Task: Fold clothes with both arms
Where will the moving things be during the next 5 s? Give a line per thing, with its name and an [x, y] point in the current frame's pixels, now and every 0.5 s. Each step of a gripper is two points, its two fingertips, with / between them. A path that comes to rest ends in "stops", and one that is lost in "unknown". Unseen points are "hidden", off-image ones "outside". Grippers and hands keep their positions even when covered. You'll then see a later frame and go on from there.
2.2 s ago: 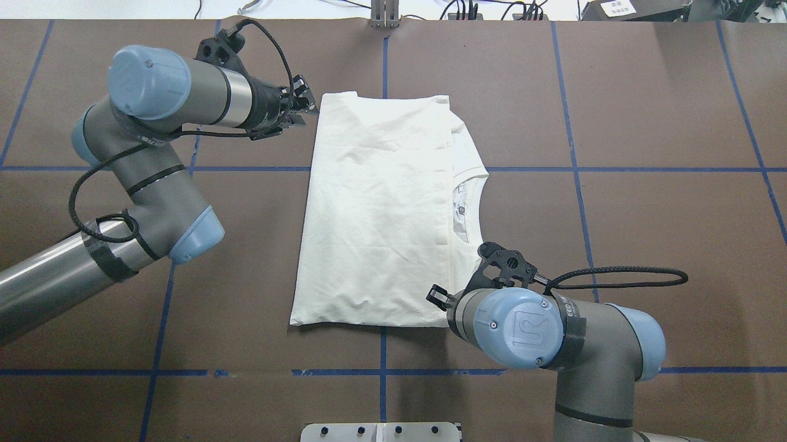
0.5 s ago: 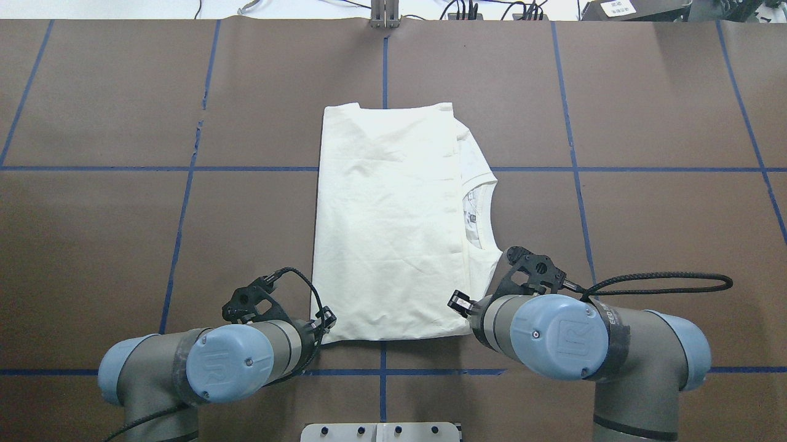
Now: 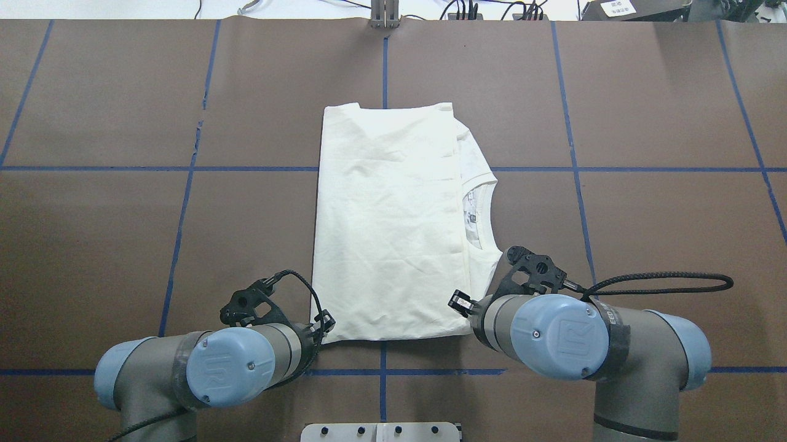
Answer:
white T-shirt: [400, 223] [400, 223] [400, 223] [400, 232] [398, 244] [398, 241] [401, 219] [403, 210] [401, 208] stops
robot's left gripper: [306, 343]/[323, 330] [307, 345]/[322, 333] [314, 339]/[314, 339] [315, 346]/[315, 345] [312, 373]/[312, 372] [306, 286]/[306, 285] [312, 198]/[312, 198] [313, 170]/[314, 170] [314, 149]/[315, 148] [300, 150]/[301, 149] [288, 173]/[289, 173]
robot's right gripper: [472, 314]/[473, 315] [472, 315]/[473, 315] [472, 315]/[473, 315] [470, 317]/[471, 318] [478, 337]/[478, 337] [474, 265]/[475, 266] [477, 193]/[477, 193] [461, 172]/[462, 172] stops

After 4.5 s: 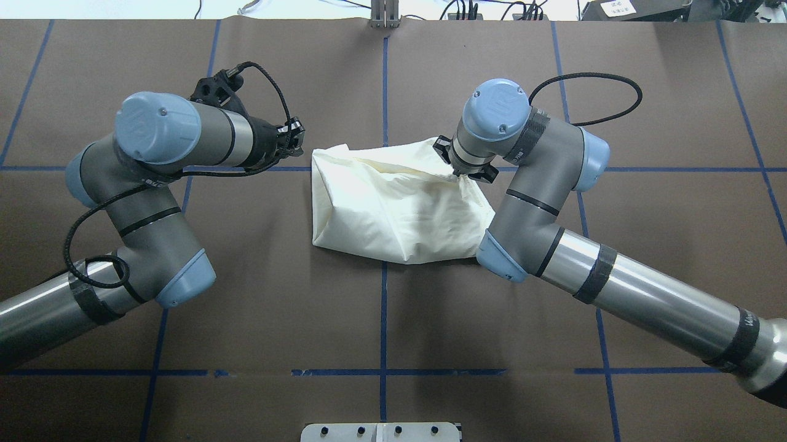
robot's left gripper: [298, 152]/[299, 151] [290, 175]/[290, 175] [318, 205]/[318, 205] [342, 229]/[342, 229] [326, 286]/[327, 286] [327, 284]/[327, 284] [344, 230]/[344, 230] [336, 210]/[337, 210] [308, 184]/[308, 183] [270, 145]/[270, 144] [148, 83]/[148, 83]
robot's right gripper: [458, 171]/[459, 172] [458, 171]/[459, 171] [457, 170]/[458, 170] [457, 170]/[457, 170] [456, 169]/[457, 170] [457, 165]/[461, 168] [480, 129]/[509, 148] [505, 129]/[545, 155] [508, 139]/[549, 163] [531, 115]/[575, 138] [663, 68]/[714, 77]

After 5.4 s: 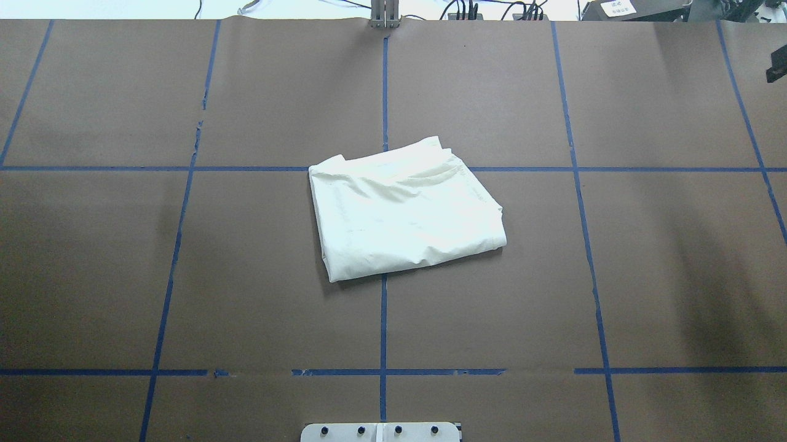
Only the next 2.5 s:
robot's right gripper: [769, 81]/outside outside outside outside outside outside

